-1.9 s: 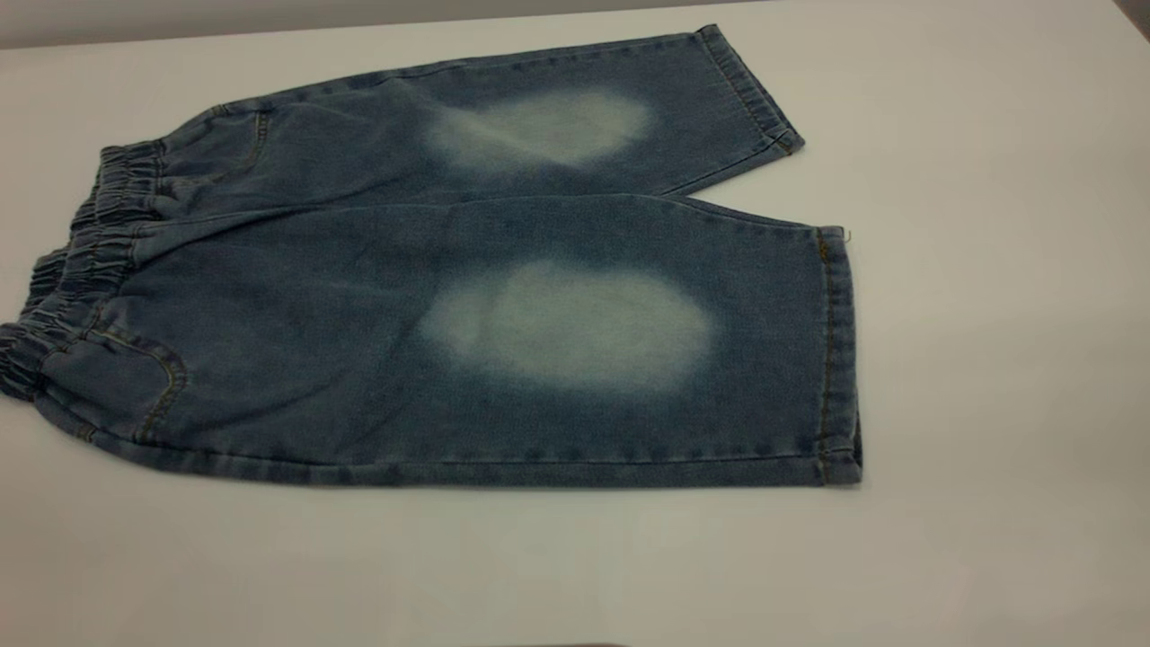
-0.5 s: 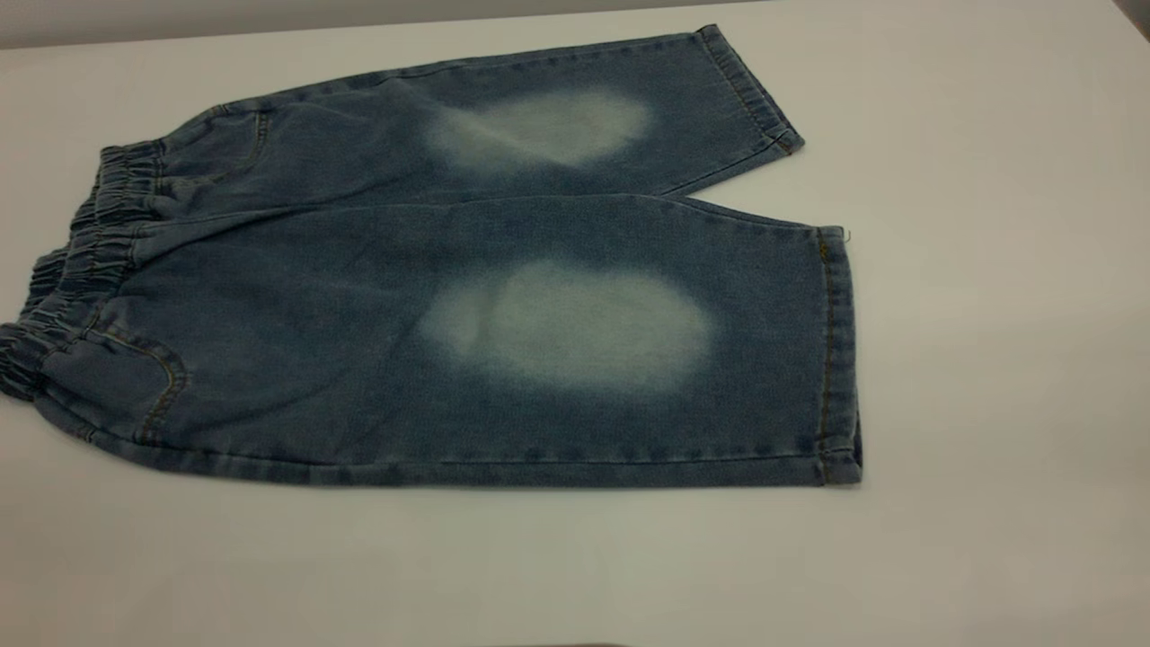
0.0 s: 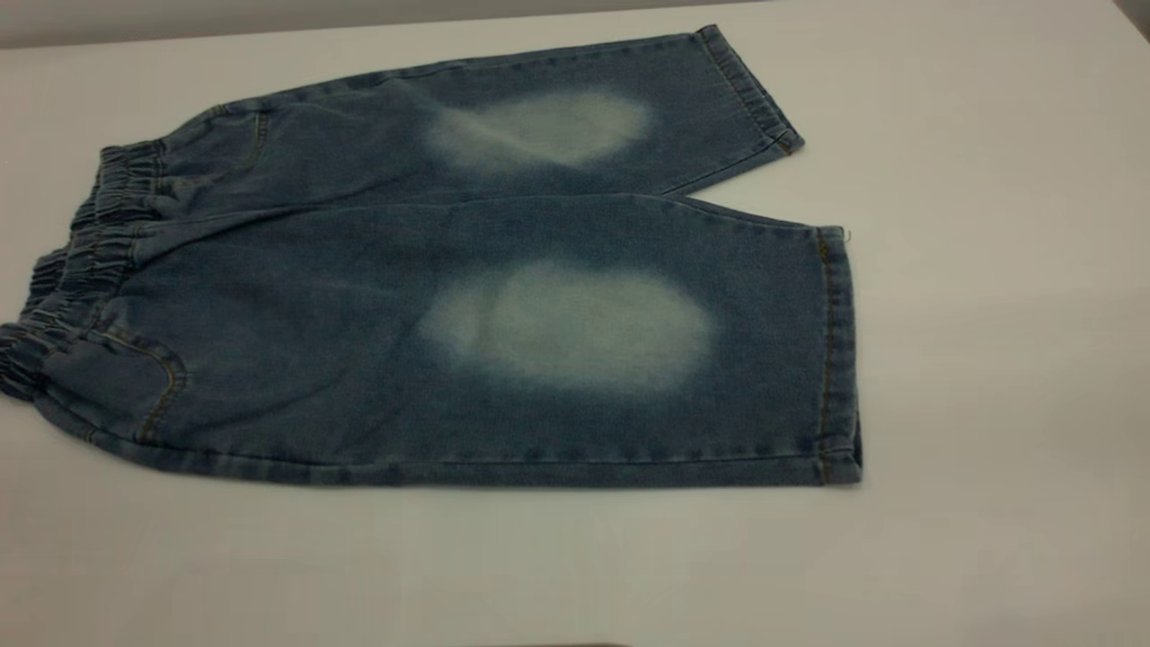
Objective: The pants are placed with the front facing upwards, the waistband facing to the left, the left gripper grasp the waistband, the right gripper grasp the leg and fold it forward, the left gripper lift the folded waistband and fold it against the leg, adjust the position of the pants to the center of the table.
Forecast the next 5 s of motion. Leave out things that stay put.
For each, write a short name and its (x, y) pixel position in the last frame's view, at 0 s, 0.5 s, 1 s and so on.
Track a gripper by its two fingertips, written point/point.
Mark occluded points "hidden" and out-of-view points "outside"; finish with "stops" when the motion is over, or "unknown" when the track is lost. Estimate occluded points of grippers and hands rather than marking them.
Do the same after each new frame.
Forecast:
robot's left gripper: outside outside outside outside outside/(59, 331) (6, 384)/(84, 360) (33, 351)/(48, 347) (76, 265)/(91, 262) (119, 261)/(134, 258) (122, 242)/(137, 239) (127, 219)/(142, 216)
robot's right gripper: outside outside (1085, 158)/outside (1002, 114)/(1079, 147) (1005, 104)/(1082, 138) (1005, 104)/(1082, 137) (965, 267)/(1041, 306) (827, 427)/(893, 472) (779, 460)/(840, 505) (756, 438)/(813, 484) (736, 416)/(770, 445)

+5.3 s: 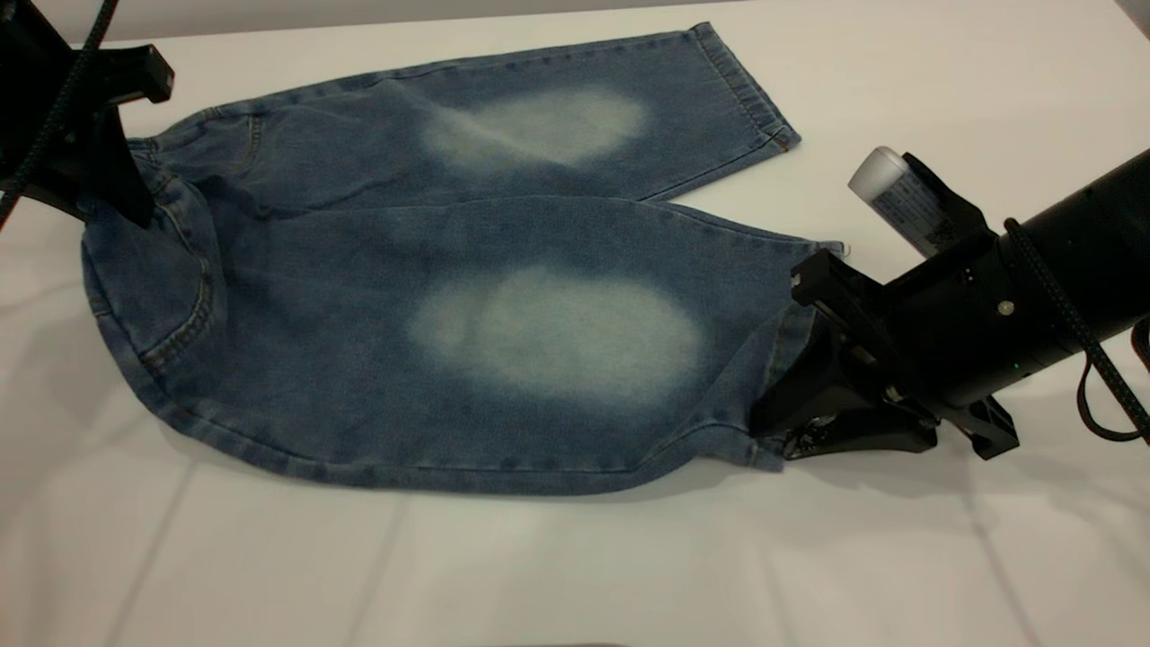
blue denim pants: (460, 275) (460, 273) (471, 279) (474, 275) (476, 275) (477, 274) (474, 271) (475, 262) (490, 255) (513, 220) (510, 169)
robot's left gripper: (127, 219)/(142, 216) (126, 222)/(141, 220) (112, 242)/(127, 240) (106, 217)/(121, 215) (114, 210)/(129, 208) (115, 210)/(130, 207) (115, 209)/(130, 207) (115, 209)/(130, 207) (106, 255)/(121, 253) (202, 264)/(217, 258) (262, 142)/(274, 131)
robot's right gripper: (752, 427)/(768, 441) (770, 388)/(772, 390) (843, 284)/(845, 286) (893, 425)/(911, 439) (830, 448)/(878, 501) (799, 443)/(844, 497) (784, 419)/(805, 448) (804, 381)/(806, 384) (853, 336)/(855, 339) (847, 49)/(849, 53) outside

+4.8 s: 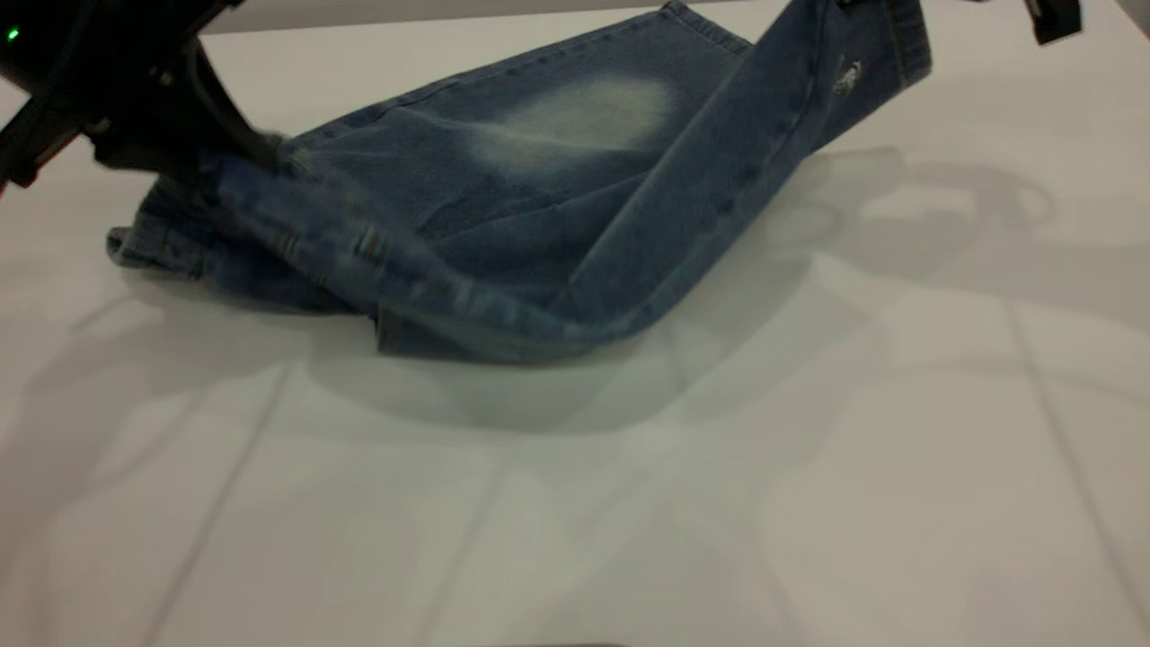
blue denim pants: (525, 183) (495, 154) (465, 126) (449, 116) (439, 116) (434, 126) (429, 136) stops
robot's left gripper: (246, 200)/(259, 191) (253, 94)/(263, 81) (222, 99)/(228, 84) (165, 129)/(171, 116) (135, 130)/(143, 117) (111, 110)/(149, 75) (69, 130)/(100, 74) (64, 255)/(121, 218) (16, 203)/(80, 158) (47, 250)/(108, 203) (58, 268)/(115, 221)
robot's right gripper: outside outside outside outside outside outside/(719, 1) outside/(696, 7) outside/(696, 45) stops

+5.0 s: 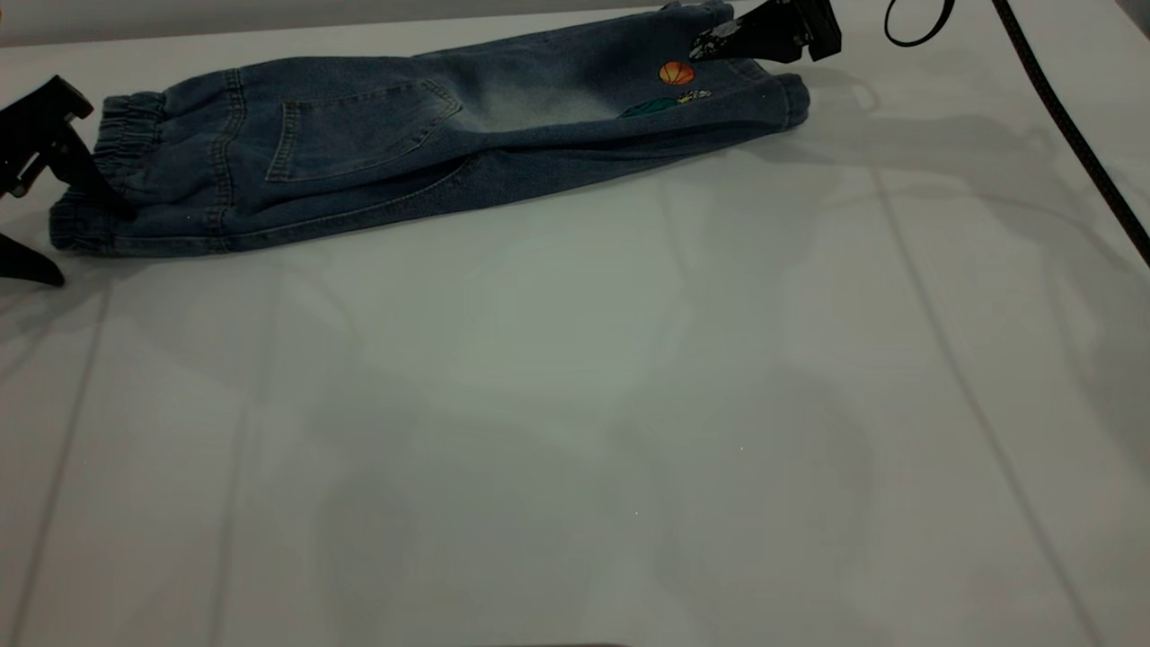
blue denim pants: (428, 138) (428, 137) (429, 137) (446, 118) (460, 113) (474, 108) (491, 105) (515, 111) (539, 124) (562, 133) (571, 129)
robot's left gripper: (57, 269)/(115, 223) (70, 237)/(118, 193) (102, 244)/(119, 227) (104, 126)/(113, 117) outside outside outside outside outside (604, 4)/outside outside
robot's right gripper: outside/(691, 46) outside/(691, 46) outside/(688, 46) (518, 11)/(561, 72) (453, 27)/(509, 70) (416, 113)/(473, 148) (474, 151)/(530, 179) outside outside outside outside

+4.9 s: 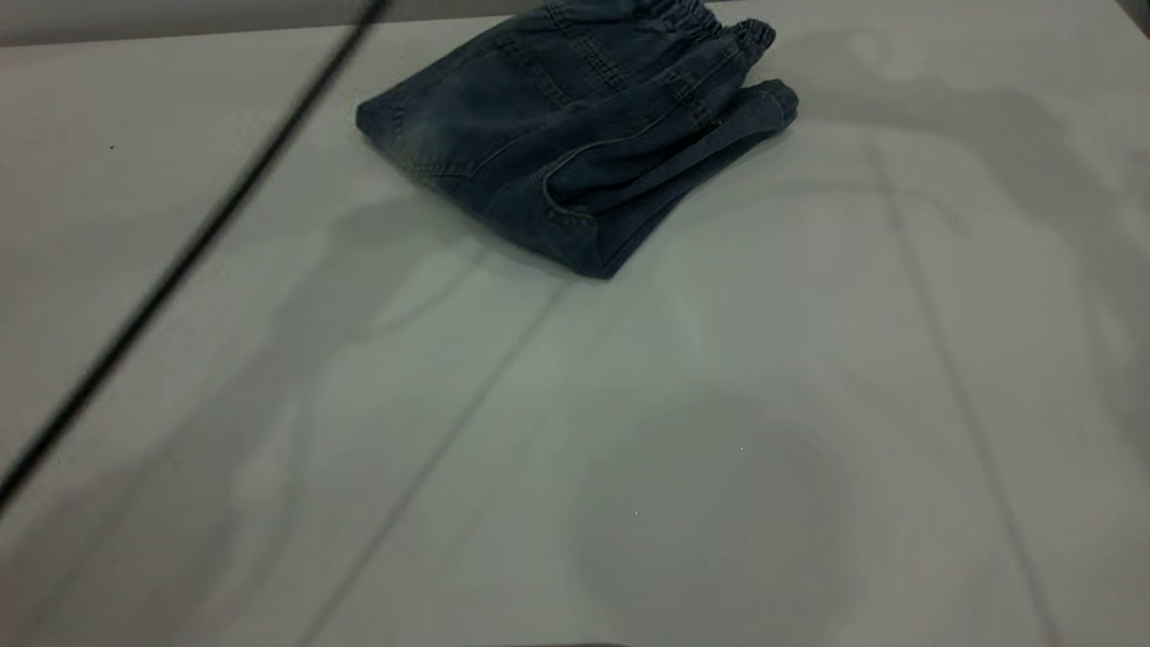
blue denim pants: (571, 129) (571, 129) (574, 131) (579, 149) (548, 200) (514, 212) stops
robot's right gripper: outside outside (561, 84)/(611, 48) (617, 205)/(669, 173) (480, 229)/(555, 245) (463, 190)/(539, 201) outside outside outside outside outside

